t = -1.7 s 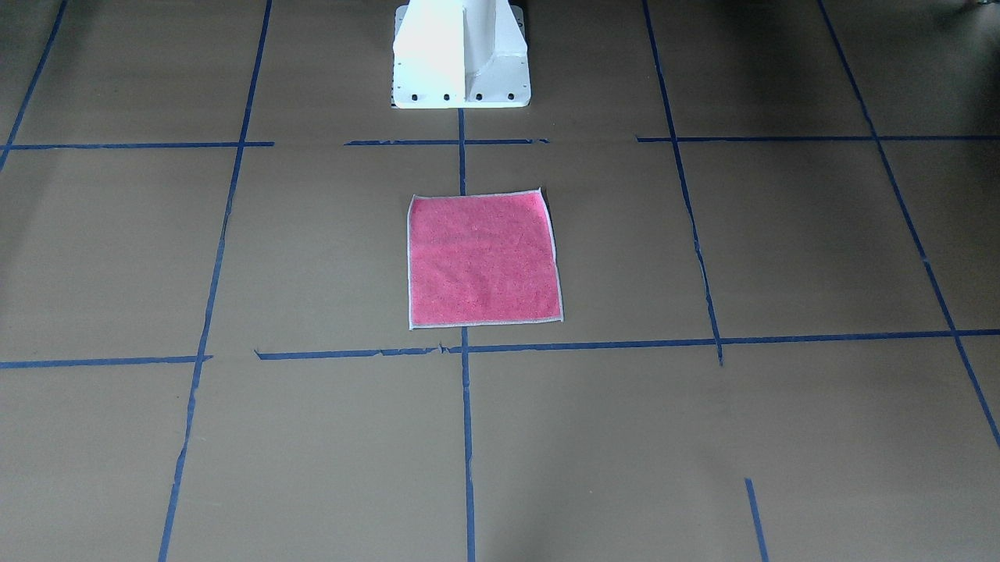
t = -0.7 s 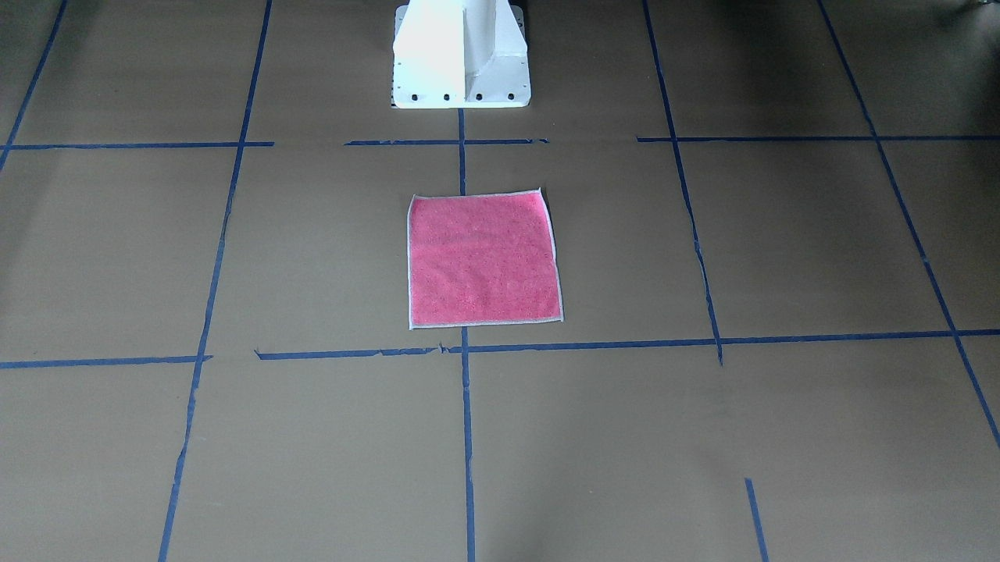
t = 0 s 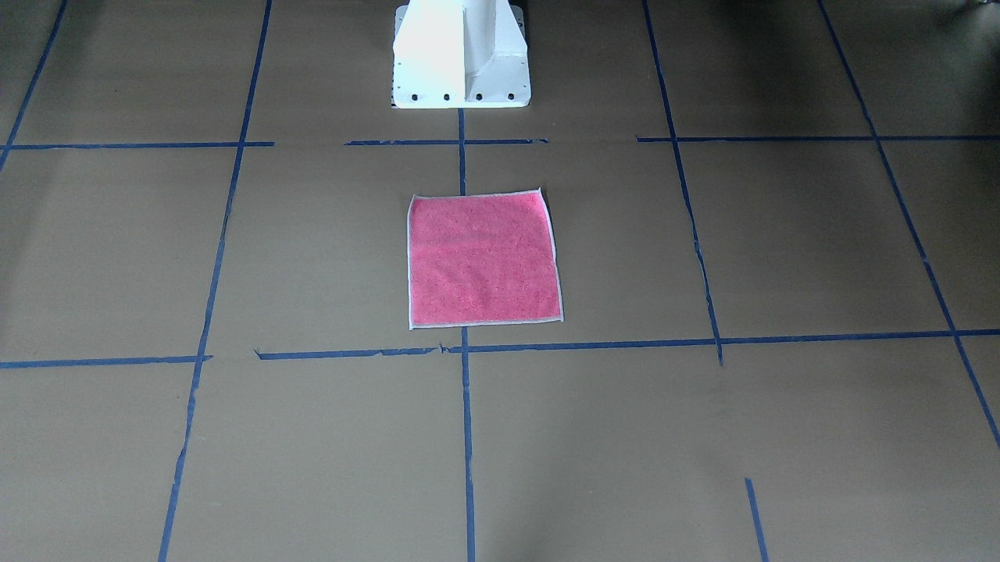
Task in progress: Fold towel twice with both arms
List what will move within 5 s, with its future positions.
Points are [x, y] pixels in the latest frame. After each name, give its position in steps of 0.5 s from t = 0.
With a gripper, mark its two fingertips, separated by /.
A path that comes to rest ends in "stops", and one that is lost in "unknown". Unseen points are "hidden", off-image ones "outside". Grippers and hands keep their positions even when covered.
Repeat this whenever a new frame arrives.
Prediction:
robot's left gripper: outside [998, 216]/[937, 209] [857, 237]/[796, 227] [715, 218]/[660, 223] [605, 177]/[555, 190] [564, 183]/[524, 195] [558, 195]/[523, 206] [547, 199]/[531, 205] [536, 201]/[536, 201] stops
robot's right gripper: outside outside outside [93, 264]/[25, 271] [206, 244]/[140, 248] [313, 230]/[256, 230] [355, 212]/[302, 211] [380, 202]/[328, 201] [395, 203]/[343, 201] [419, 207]/[373, 202] [429, 203]/[388, 198]

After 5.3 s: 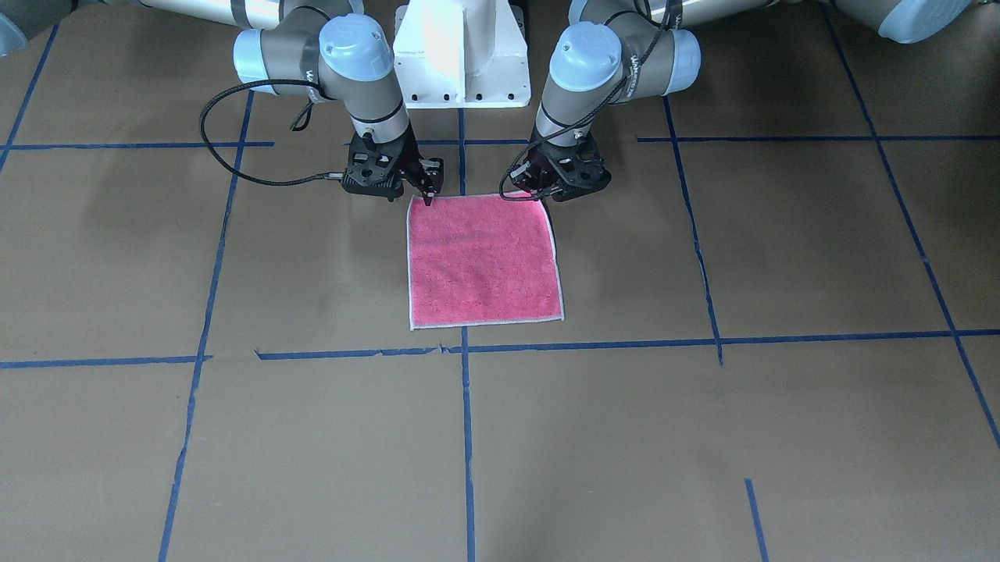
pink and gray towel: [483, 259] [483, 259] [483, 261] [483, 265] [483, 272] [485, 285] [485, 293] stops
robot's left gripper: [536, 200]/[536, 200] [537, 200]/[536, 200] [536, 199]/[535, 199] [542, 208]/[541, 209] [547, 226]/[547, 226] [554, 251]/[553, 251] [563, 310]/[553, 315] [593, 315]/[548, 334] [594, 275]/[549, 294] [572, 252]/[535, 271] [562, 252]/[534, 266]
robot's right gripper: [428, 202]/[393, 198] [411, 202]/[411, 202] [412, 202]/[412, 202] [405, 215]/[404, 215] [401, 229]/[400, 229] [410, 272]/[410, 272] [414, 320]/[408, 319] [412, 350]/[376, 340] [394, 359]/[339, 343] [342, 353]/[282, 340] [301, 341]/[239, 331]

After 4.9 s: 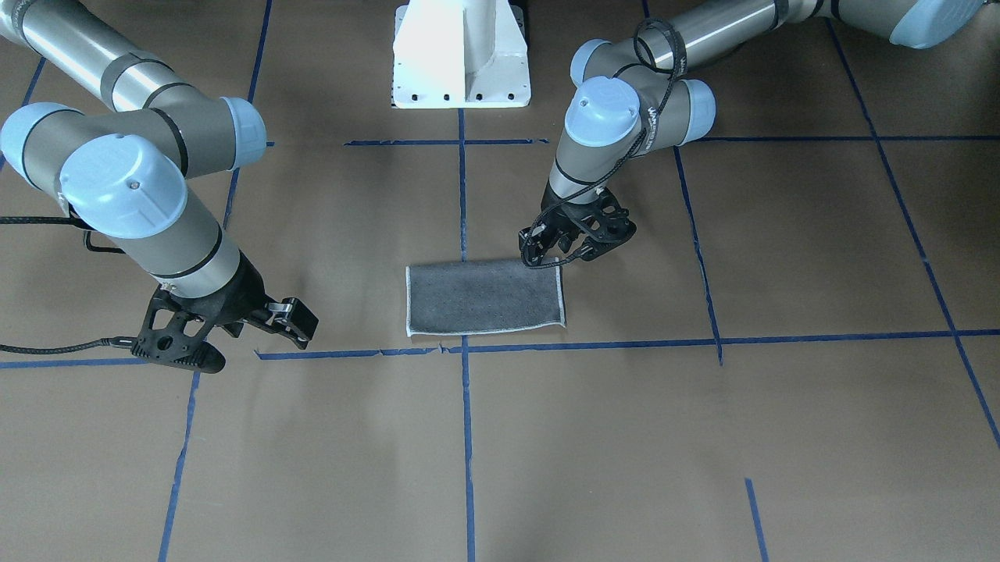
pink and gray towel: [484, 297] [484, 297] [484, 297] [484, 297] [476, 299] [462, 302] [448, 306] [441, 303] stops
robot's left gripper: [563, 252]/[534, 267] [562, 255]/[538, 267] [561, 258]/[542, 268] [550, 263]/[548, 264] [534, 264]/[534, 264] [483, 275]/[482, 275] [415, 288]/[414, 288] [395, 274]/[393, 275] [403, 256]/[361, 269] [461, 205]/[407, 219] [605, 173]/[546, 183]
robot's right gripper: [304, 342]/[242, 331] [294, 338]/[233, 328] [292, 338]/[231, 327] [289, 339]/[228, 328] [265, 338]/[203, 330] [191, 311]/[126, 312] [137, 301]/[70, 303] [129, 301]/[62, 303] [128, 301]/[60, 303] [89, 295]/[19, 300] outside

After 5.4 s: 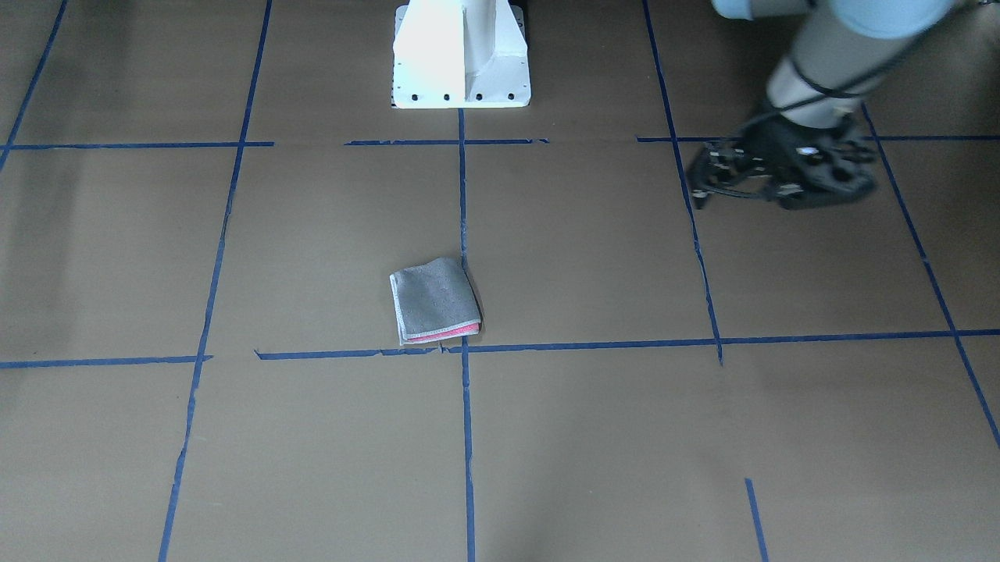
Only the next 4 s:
robot's left gripper: [773, 199]/[708, 206] [992, 220]/[927, 222] outside outside outside outside stops

